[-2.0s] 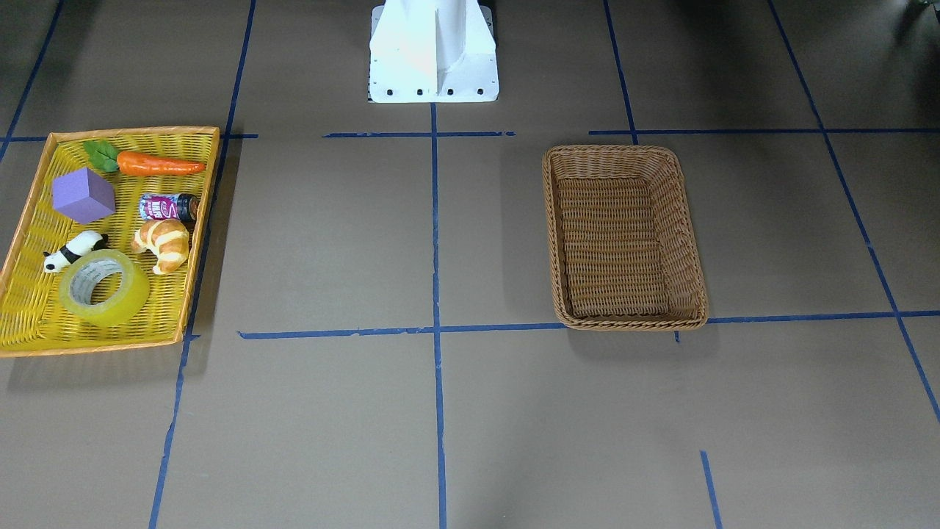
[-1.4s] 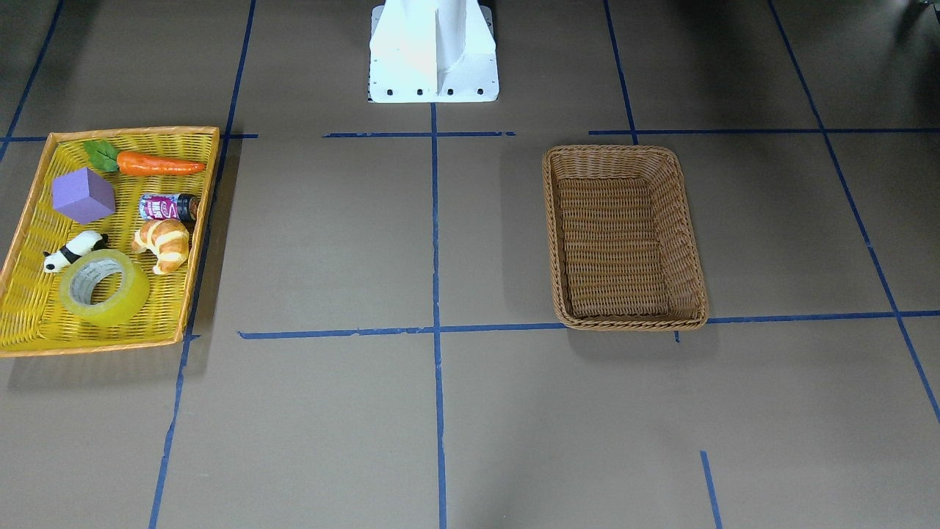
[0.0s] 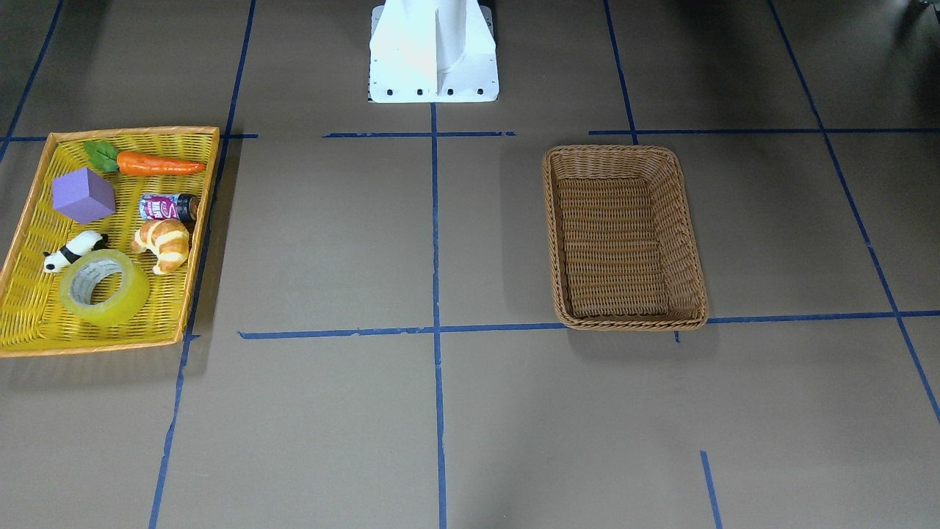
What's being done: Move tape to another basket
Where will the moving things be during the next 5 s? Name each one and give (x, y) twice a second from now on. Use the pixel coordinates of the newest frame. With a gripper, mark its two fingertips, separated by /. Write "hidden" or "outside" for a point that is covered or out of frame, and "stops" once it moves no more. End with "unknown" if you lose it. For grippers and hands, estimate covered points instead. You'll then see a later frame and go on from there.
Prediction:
yellow tape roll: (104, 288) (104, 288) (104, 288) (104, 288) (104, 288) (104, 288) (99, 289) (91, 290) (82, 292) (102, 287) (134, 279)
robot's right gripper: outside outside outside (28, 283)/outside (70, 293)/(9, 309) (97, 287)/(39, 305) (103, 291)/(46, 307) (93, 297)/(61, 306) (71, 304)/(57, 308) (51, 295)/(37, 300) (118, 291)/(105, 294)

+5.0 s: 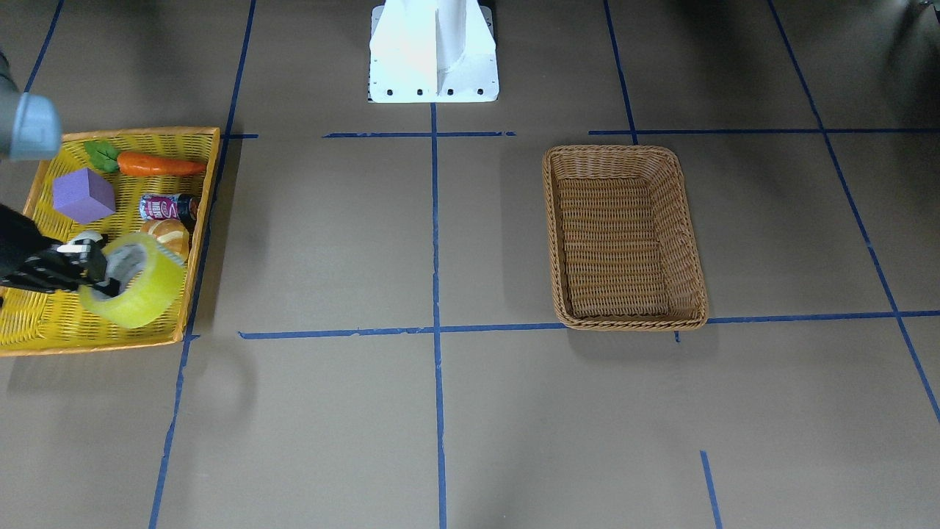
yellow tape roll: (134, 279) (204, 245) (275, 212) (332, 165) (370, 102) (391, 69) (407, 47) (417, 36) (421, 39) (425, 41) (431, 42)
robot's left gripper: outside (913, 254)/(860, 246) (722, 244)/(684, 238) (616, 197)/(586, 188) (545, 154)/(526, 140) (491, 94)/(477, 73) (459, 69)/(445, 44) (440, 48)/(424, 21) (434, 34)/(418, 6) (433, 32)/(417, 4) (425, 30)/(415, 15)
robot's right gripper: (118, 291)/(105, 294) (213, 266)/(202, 269) (283, 232)/(274, 235) (335, 178)/(328, 183) (377, 117)/(373, 125) (394, 70)/(390, 80) (412, 57)/(409, 67) (425, 54)/(421, 64) stops

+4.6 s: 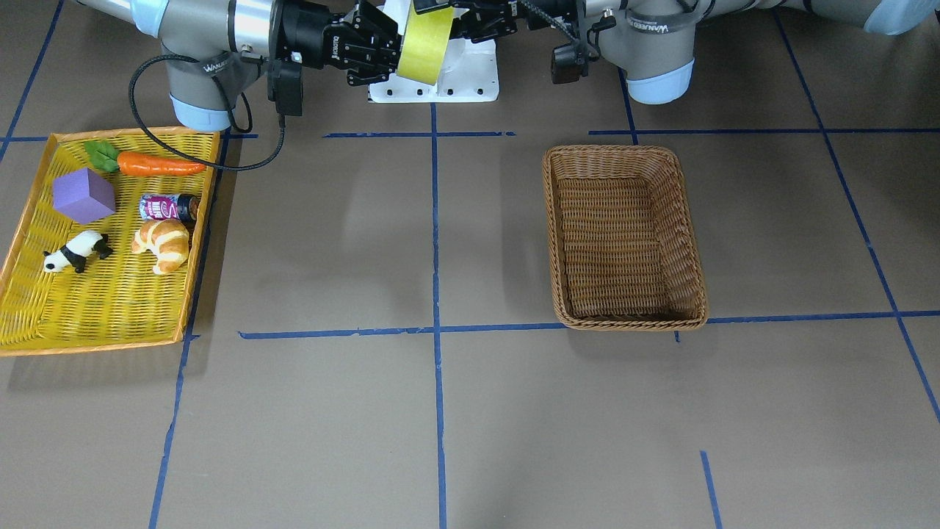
yellow tape roll: (426, 41) (432, 42) (438, 42) (476, 53) (527, 88) (574, 139) (604, 184) (621, 214) (619, 223) (618, 230) (618, 236)
robot's left gripper: (432, 32)/(417, 4) (423, 29)/(414, 17) (420, 28)/(417, 23) (452, 40)/(449, 35) (515, 89)/(511, 87) (552, 146)/(545, 147) (579, 190)/(570, 192) (603, 227)/(593, 229) (602, 229)/(591, 230) (616, 229)/(595, 230) (689, 213)/(635, 215)
robot's right gripper: (429, 56)/(426, 66) (432, 51)/(426, 69) (431, 36)/(419, 77) (427, 39)/(415, 80) (393, 75)/(378, 112) (328, 146)/(298, 171) (287, 211)/(242, 227) (203, 257)/(145, 269) (37, 271)/outside outside outside

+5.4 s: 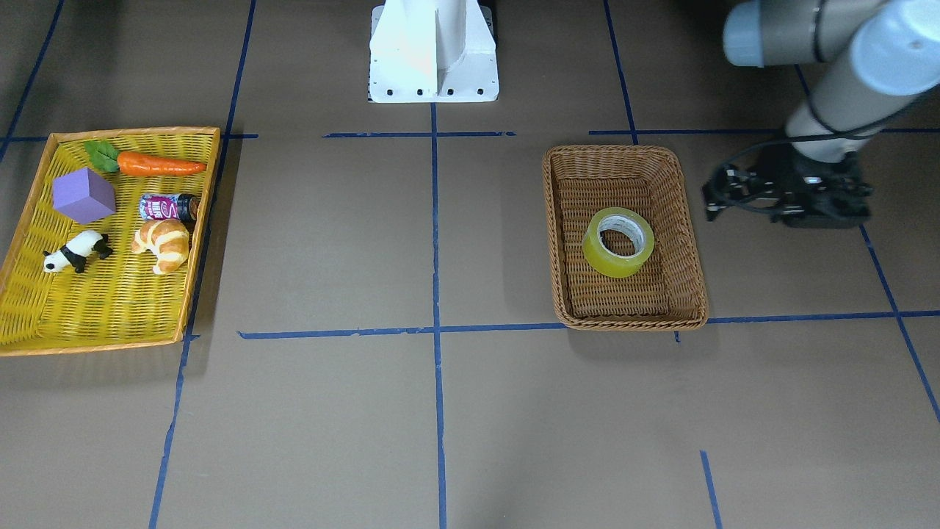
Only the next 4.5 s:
robot's left gripper: (768, 217)/(710, 215) (905, 224)/(844, 220) outside outside outside stops

